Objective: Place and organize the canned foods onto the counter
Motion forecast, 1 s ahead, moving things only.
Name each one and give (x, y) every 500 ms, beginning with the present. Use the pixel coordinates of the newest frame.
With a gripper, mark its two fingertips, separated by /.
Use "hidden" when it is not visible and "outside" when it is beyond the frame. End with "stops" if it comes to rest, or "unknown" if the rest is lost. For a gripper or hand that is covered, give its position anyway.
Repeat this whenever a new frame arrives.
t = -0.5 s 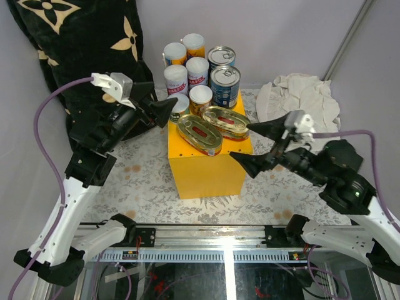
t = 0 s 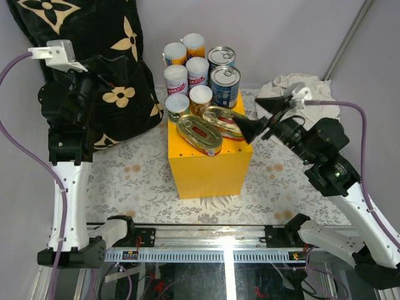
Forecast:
robot's left gripper: (95, 58)/(123, 55) (110, 112)/(129, 104) (122, 122)/(142, 117)
robot's right gripper: (233, 116)/(255, 99) (267, 126)/(282, 132) (270, 139)/(286, 148)

